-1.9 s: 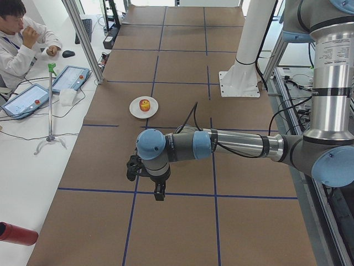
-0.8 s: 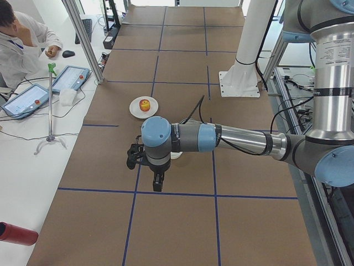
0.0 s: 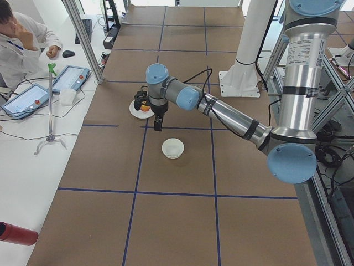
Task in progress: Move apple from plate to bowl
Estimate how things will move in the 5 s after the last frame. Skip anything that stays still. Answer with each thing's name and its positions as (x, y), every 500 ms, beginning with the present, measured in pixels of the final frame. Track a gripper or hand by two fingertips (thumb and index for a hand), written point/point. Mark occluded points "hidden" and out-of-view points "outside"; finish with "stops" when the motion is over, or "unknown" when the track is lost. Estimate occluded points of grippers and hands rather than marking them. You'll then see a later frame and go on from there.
red-yellow apple: (145, 105) (145, 105) (145, 105) (145, 105) (145, 105) (145, 105) (145, 105) (145, 106) (144, 110) (143, 115) (142, 120)
human hand on the left: (14, 27)/(14, 21) (10, 26)/(10, 20) (7, 25)/(8, 20) (9, 25)/(9, 20) (9, 27)/(7, 21) (7, 29)/(4, 23) (7, 30)/(3, 24) stops
robot's left gripper: (159, 130)/(162, 115) (164, 102)/(167, 89) (156, 98)/(159, 87) (145, 103)/(148, 93) (139, 106)/(142, 96) (139, 108)/(142, 98) (139, 110)/(142, 100) (141, 110)/(144, 100) (143, 110)/(146, 102) (138, 109)/(141, 101) (138, 125)/(141, 116)

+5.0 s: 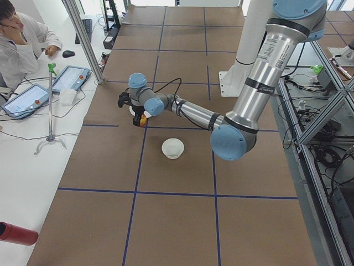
red-yellow apple: (142, 120) (150, 129) (158, 137) (166, 146) (169, 147) (172, 147) (175, 147) stops
robot's left gripper: (138, 125)/(141, 116) (153, 145)/(157, 134) (161, 151)/(164, 140) (163, 153)/(166, 142) (168, 151)/(170, 141) (173, 151)/(175, 140) (174, 153)/(176, 142) (173, 153)/(175, 142) (173, 153)/(175, 141) (175, 145)/(178, 132) (174, 132)/(177, 118)

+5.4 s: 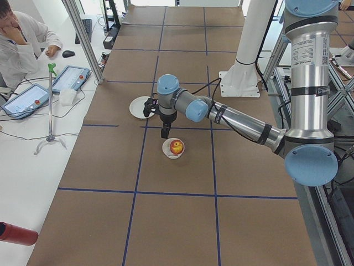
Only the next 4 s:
human hand on the left: (7, 32)/(7, 27) (7, 33)/(7, 27) (8, 34)/(7, 27) (8, 34)/(7, 28) (9, 34)/(7, 27) (10, 34)/(8, 27) (10, 34)/(8, 27) (11, 33)/(10, 26) (14, 29)/(14, 23)
robot's left gripper: (161, 145)/(167, 130) (149, 177)/(156, 160) (151, 199)/(156, 178) (154, 201)/(157, 179) stops

